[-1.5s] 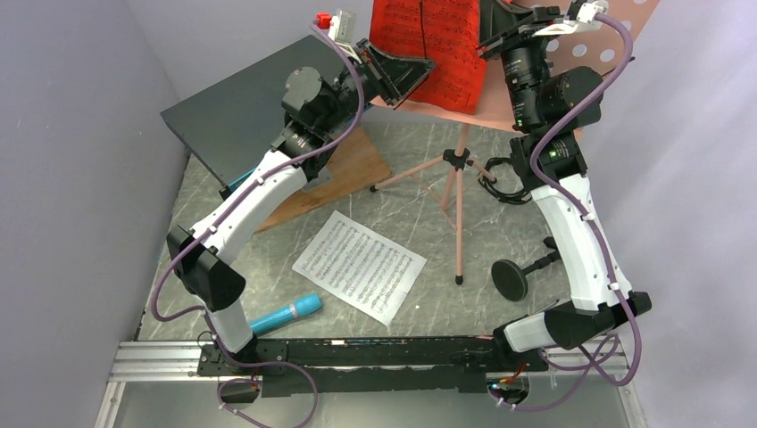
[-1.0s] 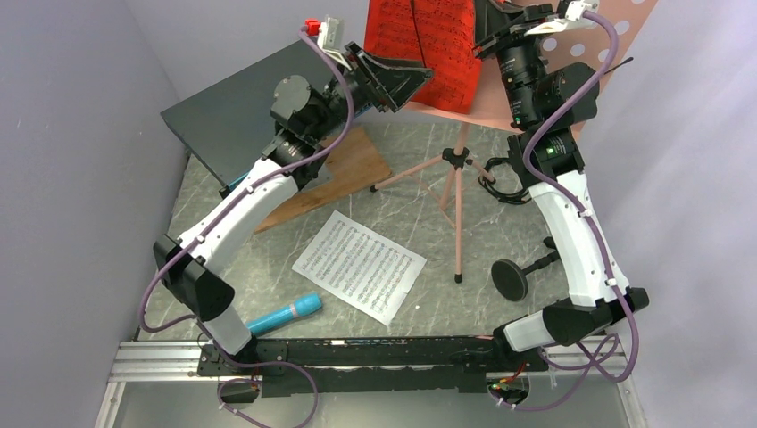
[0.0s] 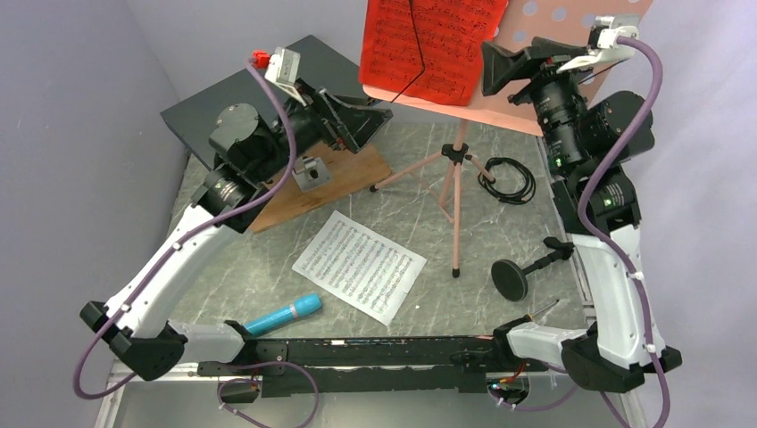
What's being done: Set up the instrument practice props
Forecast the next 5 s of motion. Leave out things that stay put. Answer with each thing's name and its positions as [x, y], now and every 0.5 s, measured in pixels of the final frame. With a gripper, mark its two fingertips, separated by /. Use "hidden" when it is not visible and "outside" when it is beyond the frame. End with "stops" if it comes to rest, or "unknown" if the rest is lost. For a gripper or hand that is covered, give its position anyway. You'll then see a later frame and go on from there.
white music sheet: [360, 267] [360, 267] [360, 267] [360, 267] [360, 267] [361, 266] [364, 264] [362, 267] [370, 269] [368, 268] [377, 238]
robot's left gripper: [365, 101]/[390, 111] [317, 155]/[346, 171] [317, 238]/[344, 245] [315, 259]/[343, 260] [321, 266]/[349, 264] [330, 272]/[358, 269] [335, 267]/[363, 263] [331, 269]/[358, 266] [331, 269]/[358, 266] [332, 269]/[359, 266] [329, 251]/[355, 252]
robot's right gripper: [486, 41]/[534, 37] [478, 104]/[521, 105] [422, 193]/[451, 185] [373, 245]/[402, 240] [393, 234]/[420, 237] [381, 252]/[407, 246] [373, 254]/[394, 256] [370, 247]/[386, 251] [371, 250]/[388, 249] [375, 252]/[380, 252] [387, 232]/[387, 231]

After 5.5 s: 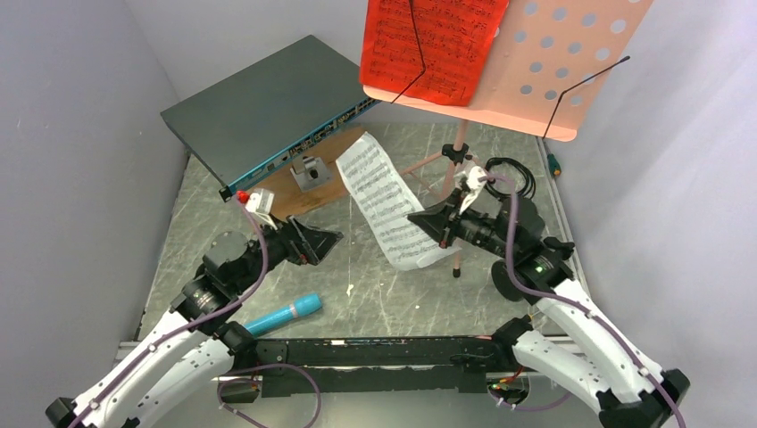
white music sheet: [393, 205] [396, 182] [387, 182] [388, 153] [428, 111] [458, 103] [475, 80] [484, 64] [492, 55] [485, 41] [485, 39]
robot's left gripper: [319, 228]/[341, 232] [351, 213]/[363, 222] [363, 200]/[366, 211] [362, 152]/[362, 152] [398, 120]/[398, 120] [422, 112]/[422, 112] [435, 85]/[435, 85] [445, 63]/[445, 63] [452, 43]/[452, 43] [444, 19]/[444, 19] [444, 16]/[444, 16]
robot's right gripper: [408, 215]/[409, 215] [429, 205]/[429, 205] [435, 209]/[435, 209] [442, 168]/[464, 155] [518, 96]/[555, 101] [560, 65]/[594, 80] [570, 68]/[592, 81] [570, 72]/[572, 73] [569, 72]/[570, 72] stops

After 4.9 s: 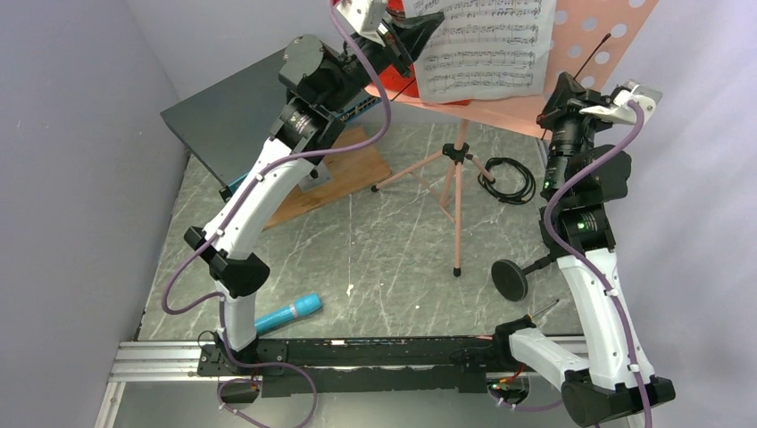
white music sheet: [484, 38] [493, 45] [514, 55] [524, 58] [520, 54] [521, 56] [526, 59] stops
black microphone stand: [526, 271] [526, 271] [526, 271] [526, 271] [526, 271] [526, 271] [526, 271] [526, 271] [526, 270] [525, 257] [491, 249]
robot's left gripper: [442, 14]/[442, 14] [454, 19]/[454, 19] [482, 37]/[482, 37] [481, 30]/[490, 44] [461, 32]/[489, 72] [411, 52]/[439, 92] [379, 98]/[404, 129] [385, 179]/[407, 197] [342, 212]/[366, 230] [325, 213]/[352, 232] [334, 213]/[361, 230]
robot's right gripper: [565, 73]/[566, 73] [546, 71]/[547, 71] [533, 72]/[534, 72] [518, 76]/[539, 74] [523, 83]/[568, 83] [561, 140]/[608, 150] [518, 191]/[554, 208] [517, 221]/[541, 246] [533, 253]/[546, 273] [539, 252]/[544, 259] [500, 215]/[506, 218]

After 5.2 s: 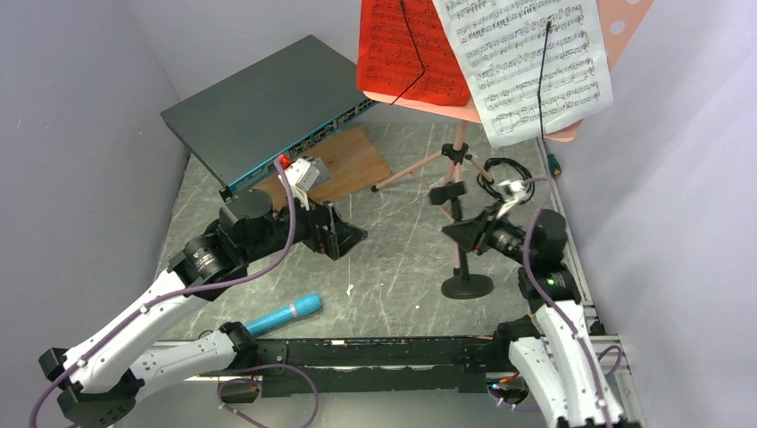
black microphone stand: [461, 251] [427, 246] [400, 242] [403, 247] [409, 258] stops
blue toy microphone: [283, 316] [283, 316] [283, 316] [283, 316] [283, 316] [283, 316] [283, 316] [283, 316] [283, 316] [286, 301] [291, 258]
robot's left gripper: [340, 216]/[366, 232] [340, 222]/[365, 237] [350, 221]/[376, 232] [336, 232]/[366, 242] [374, 230]/[396, 248] [357, 212]/[382, 232] [295, 200]/[329, 217] [229, 226]/[263, 240] [208, 246]/[241, 259] [206, 249]/[237, 262] [236, 225]/[267, 240]
robot's right gripper: [444, 227]/[448, 225] [389, 256]/[392, 250] [383, 222]/[388, 217] [387, 229]/[396, 221] [390, 244]/[413, 225] [404, 256]/[430, 243] [393, 255]/[411, 222] [325, 285]/[326, 247] [307, 316]/[300, 286] [303, 313]/[300, 297] [318, 275]/[321, 258]

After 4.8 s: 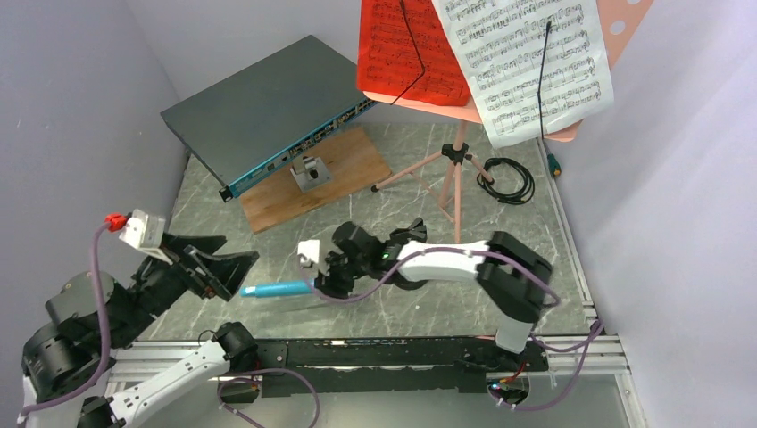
blue toy microphone: [290, 287] [309, 198] [331, 163] [347, 165] [360, 198] [371, 217] [378, 225] [375, 230] [371, 229] [367, 225] [358, 206]
robot's left gripper: [226, 236]/[258, 250] [243, 194]/[272, 213] [328, 168]/[354, 173] [361, 175]/[370, 180] [367, 214]/[375, 223] [378, 230]/[385, 239] [337, 202]/[357, 241] [327, 209]/[341, 256] [377, 209]/[379, 246] [383, 214]/[385, 239] [369, 188]/[376, 213]
robot's right gripper: [320, 296]/[321, 280] [328, 214]/[338, 200] [336, 203]/[345, 191] [348, 220]/[368, 194] [381, 199]/[408, 179] [372, 185]/[378, 183] [387, 187]/[391, 192] [387, 191]/[388, 201] [383, 185]/[382, 196] [380, 183]/[378, 195] [398, 194]/[403, 215]

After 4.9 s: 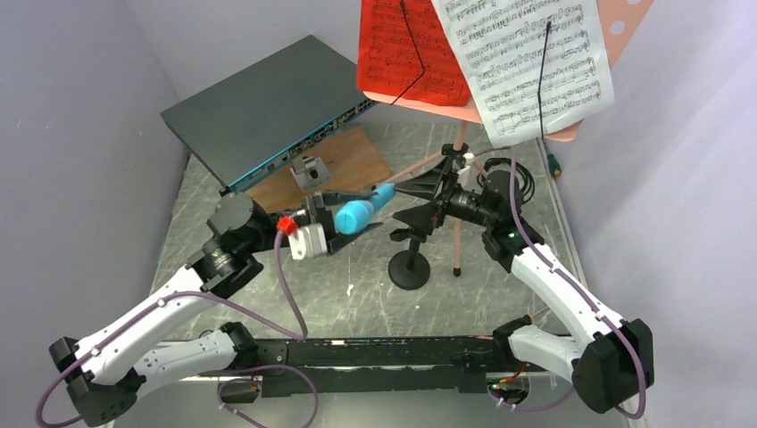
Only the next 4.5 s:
blue toy microphone: [363, 209] [337, 196] [347, 210] [357, 225] [366, 224] [378, 222] [387, 223] [384, 218] [373, 218] [358, 223]
robot's left gripper: [378, 197]/[382, 221] [350, 186]/[360, 205] [359, 212]/[367, 229] [368, 229]/[373, 246] [372, 216]/[379, 231] [387, 211]/[392, 226] [398, 217]/[405, 234] [409, 201]/[417, 216] [392, 202]/[401, 217] [376, 206]/[385, 221]
robot's right gripper: [394, 186]/[394, 213] [410, 223]/[427, 207] [407, 243]/[421, 215] [404, 246]/[412, 219] [406, 238]/[409, 226] [405, 240]/[409, 226] [410, 236]/[416, 224] [403, 237]/[411, 225] [398, 244]/[415, 216] [406, 246]/[417, 210]

